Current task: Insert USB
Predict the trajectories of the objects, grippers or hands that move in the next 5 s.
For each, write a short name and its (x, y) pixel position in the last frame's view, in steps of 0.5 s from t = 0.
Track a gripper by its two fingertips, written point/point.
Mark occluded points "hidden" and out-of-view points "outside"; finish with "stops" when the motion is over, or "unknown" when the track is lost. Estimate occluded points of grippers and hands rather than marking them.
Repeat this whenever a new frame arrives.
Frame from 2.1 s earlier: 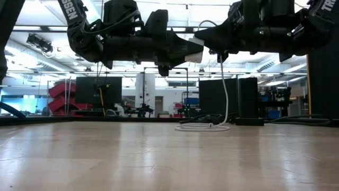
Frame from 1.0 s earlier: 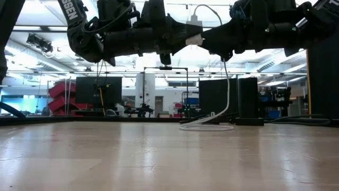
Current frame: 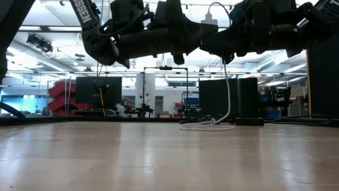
white USB wall charger: (209, 31) (210, 33) (209, 36) (209, 39) (209, 39) (209, 39) (209, 43) (209, 46) (210, 49) stops
robot's left gripper: (217, 33)/(218, 30) (219, 39)/(220, 35) (218, 45)/(220, 39) (216, 45)/(219, 36) (215, 47)/(218, 38) (215, 44)/(216, 35) (216, 40)/(216, 37) (216, 46)/(217, 42) (216, 49)/(217, 46) (216, 48)/(217, 46) (216, 51)/(217, 49)
robot's right gripper: (201, 41)/(199, 45) (201, 42)/(199, 47) (201, 48)/(199, 50) (201, 50)/(199, 52) (201, 50)/(200, 52) (201, 51)/(200, 53) (200, 47)/(198, 50) (202, 56)/(201, 59) (204, 62)/(202, 68) (206, 65)/(203, 73) (208, 57)/(205, 65)

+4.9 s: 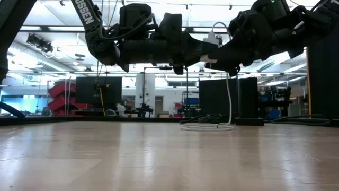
white USB wall charger: (210, 50) (210, 51) (209, 51) (209, 51) (209, 50) (210, 49) (211, 50) (211, 53) (212, 55) (213, 56) (213, 58)
robot's left gripper: (216, 51)/(217, 49) (215, 51)/(216, 49) (215, 52)/(216, 49) (212, 55)/(218, 44) (215, 51)/(216, 47) (215, 47)/(216, 44) (215, 45)/(217, 42) (216, 47)/(217, 40) (213, 41)/(216, 33) (215, 36)/(215, 35) (225, 43)/(225, 42)
robot's right gripper: (208, 57)/(205, 65) (208, 58)/(206, 63) (207, 59)/(206, 61) (208, 60)/(206, 62) (208, 61)/(207, 63) (208, 57)/(205, 62) (204, 51)/(203, 54) (206, 55)/(204, 58) (208, 61)/(207, 63) (208, 60)/(206, 63) (210, 64)/(208, 66)

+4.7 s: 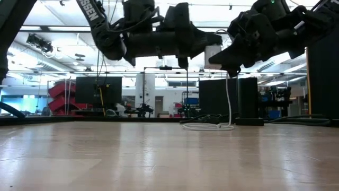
white USB wall charger: (213, 57) (213, 59) (214, 61) (212, 59) (210, 54) (209, 49) (209, 51) (209, 51) (209, 52) (187, 58) (146, 60)
white USB cable: (217, 106) (217, 106) (217, 106) (218, 106) (218, 105) (218, 103) (218, 104) (218, 104) (218, 105) (211, 104) (158, 102)
robot's left gripper: (220, 41)/(221, 40) (225, 42)/(225, 42) (225, 43)/(225, 42) (221, 37)/(221, 37) (217, 43)/(217, 43) (218, 41)/(218, 41) (217, 37)/(217, 32) (214, 51)/(215, 43) (214, 51)/(214, 48) (199, 58)/(199, 56) (140, 63)/(141, 60)
robot's right gripper: (209, 61)/(207, 64) (210, 65)/(209, 67) (211, 67)/(210, 70) (207, 57)/(206, 60) (205, 54)/(204, 57) (204, 48)/(203, 51) (205, 52)/(204, 55) (205, 51)/(204, 54) (205, 54)/(204, 58) (220, 52)/(213, 61) (214, 52)/(211, 58)

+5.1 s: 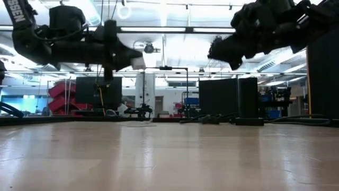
white USB wall charger: (137, 60) (171, 56) (182, 53) (188, 50) (188, 49) (185, 48) (185, 48) (184, 49) (183, 48) (179, 59) (178, 71)
white USB cable: (146, 102) (183, 103) (207, 101) (226, 100) (228, 99) (226, 98) (225, 98) (225, 98) (227, 94) (227, 95) (222, 102)
robot's left gripper: (142, 60)/(143, 56) (176, 47)/(176, 42) (194, 58)/(194, 53) (198, 55)/(197, 50) (195, 51)/(194, 46) (192, 46)/(191, 41) (192, 47)/(191, 42) (192, 47)/(191, 42) (191, 45)/(189, 39) (189, 54)/(187, 49) (187, 79)/(187, 75)
robot's right gripper: (210, 49)/(208, 56) (198, 40)/(197, 46) (196, 42)/(196, 47) (182, 26)/(182, 31) (209, 30)/(207, 36) (232, 86)/(229, 88) (239, 119)/(227, 117) (230, 134)/(224, 131) (226, 109)/(226, 109) (216, 33)/(216, 33) (209, 22)/(209, 22)

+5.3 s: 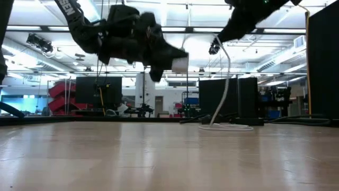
white USB wall charger: (181, 63) (178, 61) (175, 66) hidden hidden hidden hidden hidden (148, 1) (145, 18) (146, 24)
white USB cable: (218, 101) (217, 101) (219, 102) (200, 99) (182, 95) (173, 89) (179, 80) (180, 84) (171, 85) (144, 92) (141, 93)
robot's left gripper: (188, 61)/(188, 57) (184, 59)/(185, 55) (181, 64)/(182, 61) (178, 48)/(176, 43) outside outside outside outside outside (146, 14)/(147, 12) (149, 19)/(149, 17)
robot's right gripper: (216, 41)/(215, 42) (214, 40)/(211, 48) (210, 52)/(210, 53) (198, 26)/(198, 26) (169, 46)/(169, 46) (195, 59)/(195, 60) (183, 43)/(183, 43) (187, 68)/(186, 69) (200, 69)/(198, 71) (216, 61)/(215, 63) (237, 69)/(241, 68)

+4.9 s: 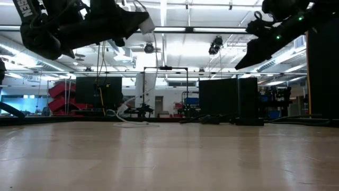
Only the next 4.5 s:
white USB wall charger: (146, 24) (147, 25) (147, 27) (148, 28) (148, 29) (149, 30) (150, 23) (163, 18) (173, 20) (183, 22)
white USB cable: (140, 93) (142, 93) (144, 93) (145, 94) (146, 94) (146, 95) (149, 93) (161, 92) (165, 93) (168, 94)
black power strip tower: (248, 102) (248, 102) (244, 102) (236, 99) (227, 96) stops
robot's left gripper: (149, 19)/(149, 16) (150, 19)/(150, 17) (150, 21)/(151, 19) (150, 21)/(151, 19) (151, 23)/(151, 20) (153, 27)/(153, 24) (153, 17)/(152, 13) (168, 12)/(167, 7) (186, 19)/(185, 14) (187, 15)/(186, 10)
robot's right gripper: (236, 68)/(239, 67) (238, 83)/(244, 82) (238, 100)/(242, 100) (233, 73)/(230, 80) (225, 90)/(221, 91) (220, 71)/(216, 75) (204, 19)/(200, 32) (180, 26)/(181, 38) (180, 22)/(180, 34) (180, 26)/(180, 30)

